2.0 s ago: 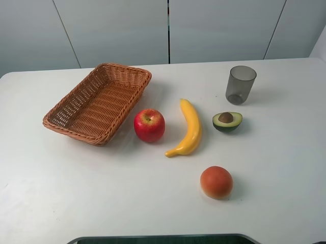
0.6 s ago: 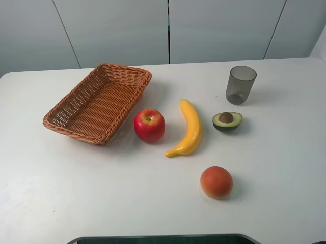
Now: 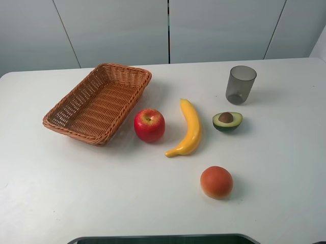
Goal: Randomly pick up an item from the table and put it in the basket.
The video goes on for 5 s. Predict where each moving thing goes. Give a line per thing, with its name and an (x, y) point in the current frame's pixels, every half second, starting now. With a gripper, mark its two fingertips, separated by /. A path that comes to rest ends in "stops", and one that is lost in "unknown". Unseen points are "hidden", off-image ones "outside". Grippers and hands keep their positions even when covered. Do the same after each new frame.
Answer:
black robot gripper: outside outside outside (244, 97)/(295, 105) (202, 121)/(250, 124) (173, 128)/(216, 131) (170, 126)/(210, 128) (173, 130)/(211, 134) (176, 135)/(208, 138) (182, 137)/(202, 139) (185, 135)/(200, 136)

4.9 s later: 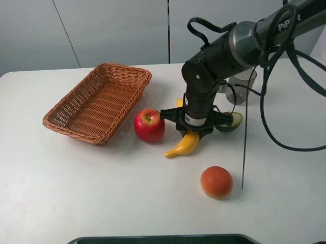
yellow banana: (188, 130) (190, 117) (181, 87) (149, 81) (118, 74) (103, 75) (109, 84) (119, 94) (121, 96) stops
black robot gripper: (184, 138)/(200, 139) (186, 126)/(202, 126) (175, 98)/(195, 96) (145, 91)/(164, 90) (115, 84)/(133, 83) (96, 83)/(120, 80) (93, 89)/(128, 83) (91, 90)/(132, 81) (120, 86)/(161, 75) (193, 77)/(238, 72) (269, 87)/(324, 87)

